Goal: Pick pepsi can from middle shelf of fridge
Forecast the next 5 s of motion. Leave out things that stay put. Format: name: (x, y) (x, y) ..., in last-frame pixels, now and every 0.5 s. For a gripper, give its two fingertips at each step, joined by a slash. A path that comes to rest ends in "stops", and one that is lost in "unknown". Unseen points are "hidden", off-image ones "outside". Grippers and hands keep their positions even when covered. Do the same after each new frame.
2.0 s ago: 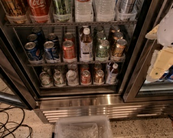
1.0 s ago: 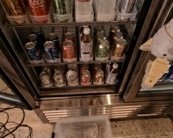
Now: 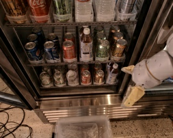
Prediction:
robot gripper with yellow fingers: (123, 107)/(122, 69) (108, 110)/(114, 71) (94, 108)/(104, 70) (93, 109)/(103, 70) (86, 115)/(98, 75) (76, 121)/(91, 82) (67, 122)/(88, 85) (51, 121)/(73, 82) (35, 120)/(57, 79) (29, 122)/(50, 80) (24, 120)/(47, 80)

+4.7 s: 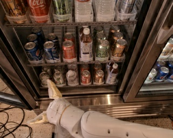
robot gripper with yellow fingers: (27, 123)/(48, 80) (23, 118)/(46, 81) (19, 113)/(45, 80) (16, 108)/(45, 80) (13, 103)/(45, 79) (9, 96)/(43, 74) (13, 86)/(40, 71) (16, 79)/(38, 69) (16, 75)/(38, 67) (16, 70)/(37, 64) (18, 66)/(37, 61)

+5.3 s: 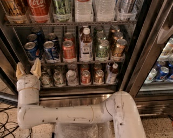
blue pepsi can: (34, 52) (34, 52) (34, 52) (34, 52) (34, 52) (33, 52) (33, 52) (31, 52) (28, 50) (24, 48) (29, 59)
blue pepsi can: (36, 44) (36, 44) (36, 44) (36, 44) (36, 44) (36, 44) (36, 43) (36, 43) hidden hidden (34, 52)
blue pepsi can: (39, 36) (39, 36) (39, 36) (39, 36) (39, 36) (39, 36) (39, 36) (39, 37) (38, 40) (37, 43) (37, 44)
robot gripper with yellow fingers: (19, 63)/(38, 58) (21, 59)/(40, 55) (24, 56)/(41, 52) (25, 55)/(42, 51) (25, 53)/(43, 50) (25, 53)/(41, 49) (26, 54)/(42, 50) (24, 54)/(40, 48) (20, 54)/(37, 46) (17, 54)/(34, 43) (21, 64)/(39, 51)

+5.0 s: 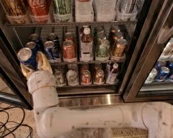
blue pepsi can: (29, 59) (45, 66) (66, 64) (69, 65) (73, 61) (73, 58) (67, 63) (45, 78) (41, 78) (41, 77) (46, 74)
robot gripper with yellow fingers: (21, 64)/(39, 51) (37, 72)/(53, 59) (59, 71)/(73, 57) (63, 71)/(75, 57) (65, 68)/(79, 53) (65, 66)/(79, 50) (59, 72)/(71, 54) (38, 88)/(49, 69) (34, 88)/(46, 71) (33, 88)/(46, 68) (38, 87)/(52, 64)

